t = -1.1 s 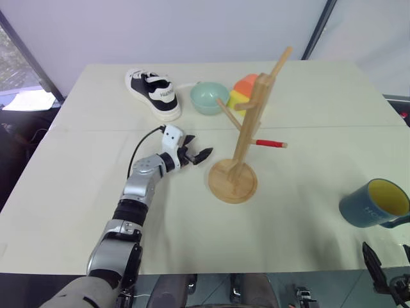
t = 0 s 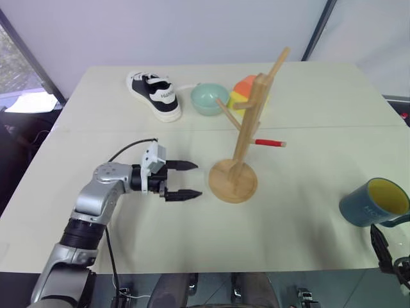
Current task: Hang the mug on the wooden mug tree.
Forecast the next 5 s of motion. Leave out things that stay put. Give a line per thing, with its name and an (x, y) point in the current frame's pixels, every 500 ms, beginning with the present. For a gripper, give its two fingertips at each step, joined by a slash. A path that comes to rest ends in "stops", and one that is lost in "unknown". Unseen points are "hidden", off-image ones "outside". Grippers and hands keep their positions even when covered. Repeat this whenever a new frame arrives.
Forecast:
blue mug with yellow interior: (375, 203) (375, 202) (374, 200) (373, 200) (369, 197) (344, 192) (284, 175) (279, 173) (271, 172) (265, 170) (259, 168)
left gripper: (198, 167)/(202, 193) (215, 183)/(216, 216) (226, 189)/(226, 226) (230, 187)/(229, 224) (228, 185)/(229, 222) (217, 178)/(221, 212) (197, 158)/(205, 189) (196, 154)/(204, 184) (197, 150)/(205, 181) (193, 146)/(203, 174) (181, 140)/(196, 162)
right gripper: (372, 224)/(409, 227) (379, 225)/(409, 226) (384, 223)/(409, 222) (383, 209)/(409, 207) (380, 202)/(394, 200) (356, 187)/(361, 184) (290, 151)/(293, 146) (282, 146)/(285, 141) (273, 144)/(276, 138) (278, 145)/(285, 138) (301, 149)/(318, 137)

